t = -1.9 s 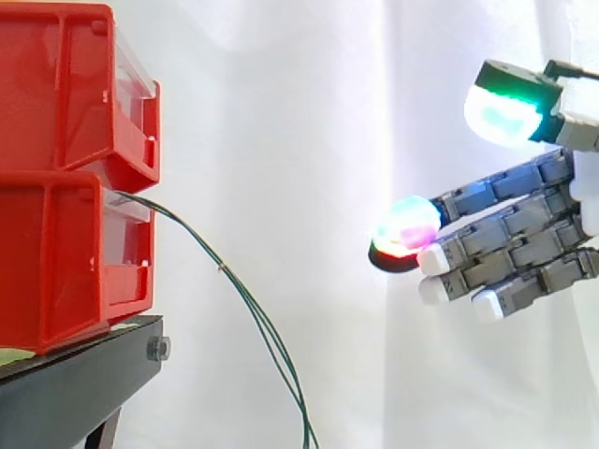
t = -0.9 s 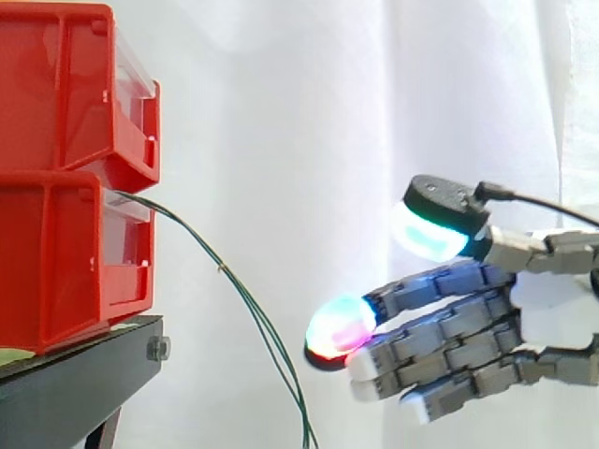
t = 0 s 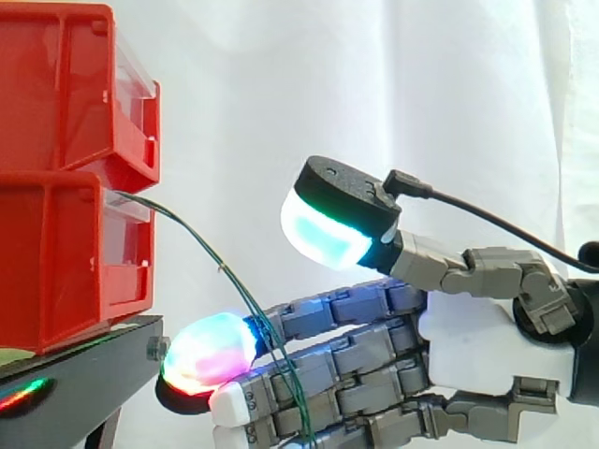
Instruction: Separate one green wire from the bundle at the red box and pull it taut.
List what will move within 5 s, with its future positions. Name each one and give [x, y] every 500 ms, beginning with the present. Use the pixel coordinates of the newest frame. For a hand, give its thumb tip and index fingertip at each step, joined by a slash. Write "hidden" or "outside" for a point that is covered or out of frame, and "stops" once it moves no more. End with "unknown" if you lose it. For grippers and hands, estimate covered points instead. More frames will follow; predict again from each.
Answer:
green wire: [249, 295] [256, 297] [269, 294] [281, 293] [303, 275] [307, 265] [322, 262] [331, 251] [320, 254] [317, 252] [315, 251]
green wire bundle: [246, 297] [255, 298] [267, 296] [279, 294] [297, 277] [303, 267] [312, 260] [316, 246] [309, 251] [306, 253] [302, 256]
five-fingered robot hand: [297, 238]/[180, 360] [292, 239]/[195, 344] [283, 240]/[204, 324] [274, 250]/[211, 307] [261, 221]/[205, 276] [253, 213]/[208, 256] [257, 212]/[215, 245] [252, 195]/[216, 233] [250, 199]/[217, 231] [254, 199]/[217, 231] [254, 203]/[217, 230]

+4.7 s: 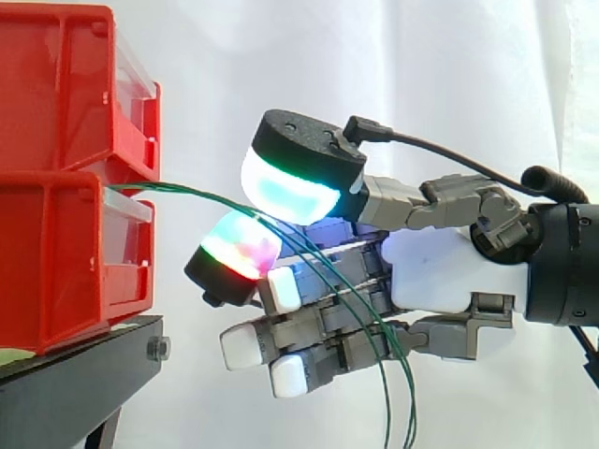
green wire: [316, 251] [314, 251] [318, 255] [318, 255] [336, 251] [344, 236] [348, 234] [353, 236] [400, 239] [427, 228] [440, 207]
green wire bundle: [305, 254] [299, 257] [299, 259] [300, 261] [292, 262] [304, 251] [313, 246] [320, 242] [363, 244] [378, 237] [386, 222]
five-fingered robot hand: [256, 197]/[217, 231] [253, 207]/[217, 229] [264, 225]/[220, 233] [258, 214]/[220, 234] [265, 226]/[224, 217] [257, 172]/[225, 206] [263, 167]/[237, 205] [273, 179]/[253, 206] [325, 202]/[317, 227] [366, 207]/[361, 230] [387, 190]/[383, 210]

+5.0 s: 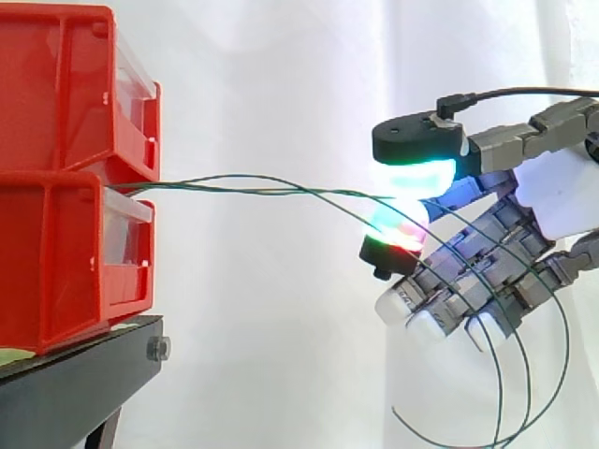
green wire: [440, 207] [444, 211] [449, 241] [459, 297] [461, 231] [463, 229] [457, 198] [454, 190] [454, 215] [462, 218] [465, 199]
green wire bundle: [386, 222] [387, 226] [396, 245] [393, 279] [408, 225] [416, 223] [396, 199] [382, 192] [379, 211] [408, 209] [415, 193]
five-fingered robot hand: [387, 190]/[383, 210] [397, 199]/[396, 218] [458, 232]/[462, 251] [494, 295]/[501, 313] [503, 225]/[512, 238] [517, 224]/[523, 239] [470, 189]/[462, 212] [446, 179]/[429, 205] [456, 205]/[439, 228] [560, 216]/[552, 238] [577, 195]/[570, 217]

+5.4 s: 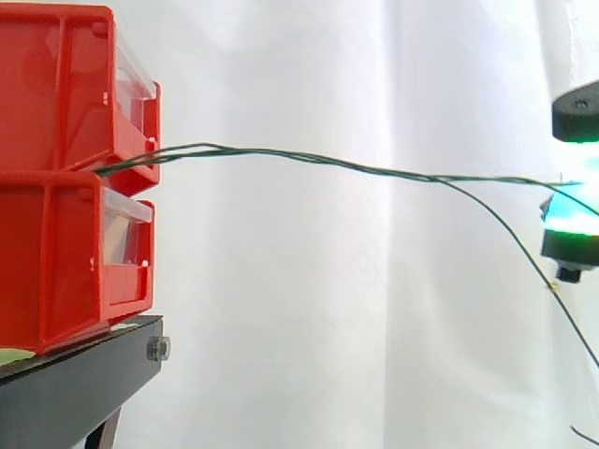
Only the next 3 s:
green wire: [466, 179] [472, 106] [477, 49] stops
green wire bundle: [416, 178] [417, 139] [417, 109] stops
five-fingered robot hand: [575, 171]/[565, 194] [526, 96]/[515, 121] [487, 36]/[475, 64] stops

